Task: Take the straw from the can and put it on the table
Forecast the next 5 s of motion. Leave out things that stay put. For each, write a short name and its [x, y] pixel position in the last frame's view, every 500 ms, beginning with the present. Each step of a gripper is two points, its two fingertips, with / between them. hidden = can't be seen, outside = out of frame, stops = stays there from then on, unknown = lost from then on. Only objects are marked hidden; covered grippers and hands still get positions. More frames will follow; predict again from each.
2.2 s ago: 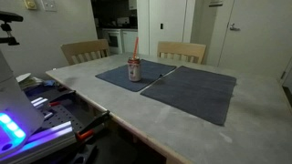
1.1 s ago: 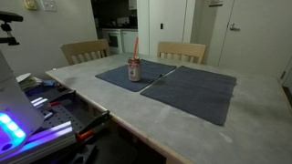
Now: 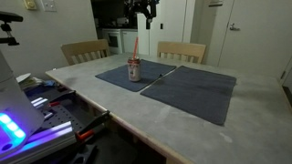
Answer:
gripper: [148, 29]/[132, 28] [141, 33]/[125, 30] [136, 37]/[121, 34] [137, 40]/[123, 36] [139, 40]/[126, 38] [136, 42]/[131, 41] [135, 42]/[131, 41] [138, 44]/[127, 41] [135, 43]/[122, 38] [135, 43]/[122, 37] [138, 43]/[125, 37]

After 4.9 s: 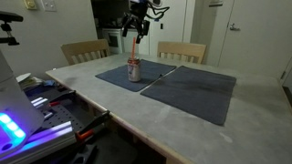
orange straw: [133, 57] [133, 57] [133, 58] [132, 58] [131, 58] [131, 57] [132, 55] [132, 50] [131, 44] [131, 38] [131, 35]
gripper: [138, 43]/[125, 37] [136, 46]/[123, 40] [134, 47]/[123, 43] [130, 48]/[126, 46] [129, 47]/[127, 47] [129, 47]/[128, 47] [130, 45]/[128, 44] [129, 39]/[128, 38] [130, 31]/[128, 31] [127, 22]/[126, 22] [126, 17]/[124, 17]

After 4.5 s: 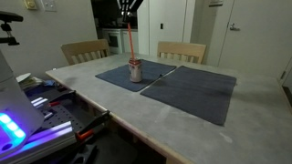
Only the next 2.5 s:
orange straw: [130, 38] [131, 35] [131, 32] [128, 31] [128, 39] [129, 47]
gripper: [127, 23]/[126, 22] [126, 17]/[124, 17] [125, 12]/[124, 12] [123, 13]/[122, 13] [120, 26]/[119, 26] [123, 37]/[122, 37]

